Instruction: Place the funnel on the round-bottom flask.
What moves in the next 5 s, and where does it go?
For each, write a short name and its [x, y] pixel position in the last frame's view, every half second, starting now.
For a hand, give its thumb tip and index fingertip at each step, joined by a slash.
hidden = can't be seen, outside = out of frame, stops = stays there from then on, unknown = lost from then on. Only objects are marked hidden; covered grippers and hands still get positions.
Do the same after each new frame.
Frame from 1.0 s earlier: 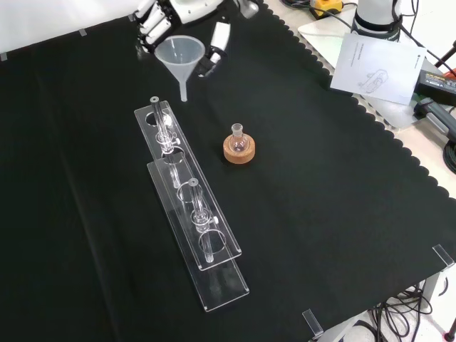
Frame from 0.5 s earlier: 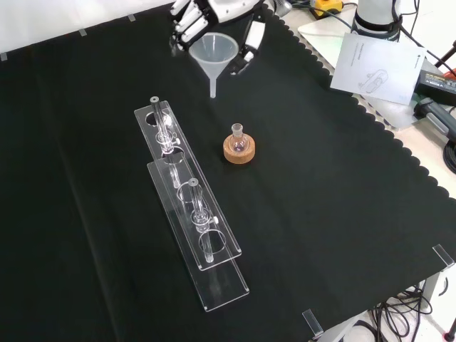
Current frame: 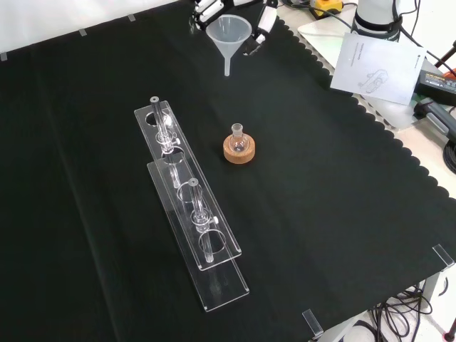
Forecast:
translucent plastic funnel: [229, 38] [239, 51] [242, 69] [242, 90] [240, 93] [239, 95] [237, 97] [237, 101] [237, 106] [237, 108] [237, 110]
white five-fingered robot hand: [246, 54]/[200, 32] [256, 66]/[212, 46] [259, 85]/[217, 65] [259, 106]/[217, 88] [256, 108]/[215, 91] [254, 110]/[214, 93] [253, 112]/[212, 94] [252, 115]/[212, 98] [252, 120]/[213, 103] [252, 121]/[214, 105] [252, 123]/[214, 109]

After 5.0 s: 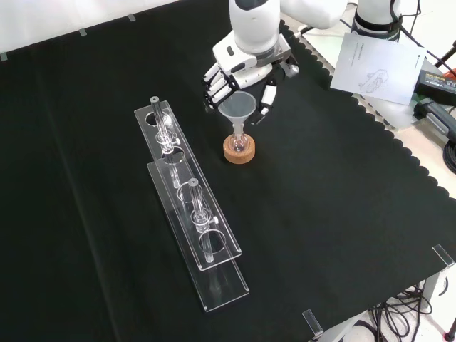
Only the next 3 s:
white five-fingered robot hand: [252, 123]/[214, 109] [253, 125]/[214, 111] [252, 126]/[213, 112] [253, 126]/[208, 110] [254, 126]/[202, 109] [267, 119]/[207, 101] [277, 113]/[212, 95]

